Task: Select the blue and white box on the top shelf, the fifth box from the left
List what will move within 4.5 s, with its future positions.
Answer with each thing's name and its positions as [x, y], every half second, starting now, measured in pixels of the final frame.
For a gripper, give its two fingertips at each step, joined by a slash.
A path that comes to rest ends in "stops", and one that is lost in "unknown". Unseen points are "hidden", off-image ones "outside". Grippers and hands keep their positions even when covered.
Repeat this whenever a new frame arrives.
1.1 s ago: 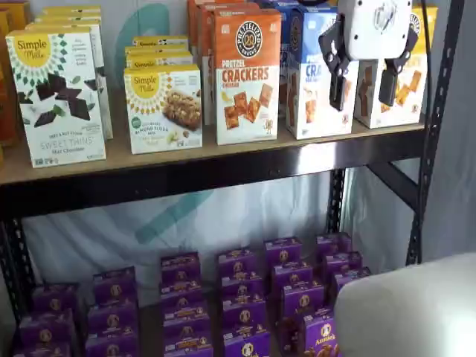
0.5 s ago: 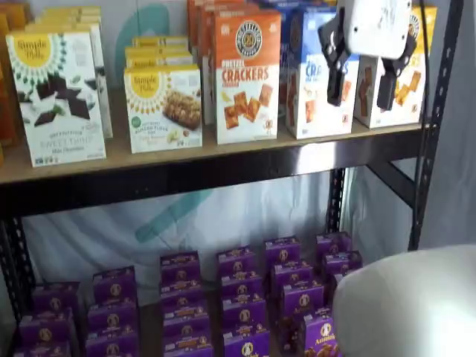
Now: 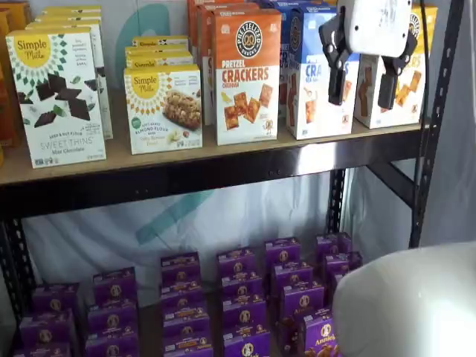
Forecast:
robot gripper: [336, 103]/[386, 108] [342, 107]/[392, 111] [342, 110]/[392, 113] [339, 111]/[387, 113] [335, 112]/[383, 113] [334, 115]/[382, 114] [333, 116]/[381, 116] [332, 116]/[380, 116] [331, 117]/[379, 116] [327, 111]/[376, 111]

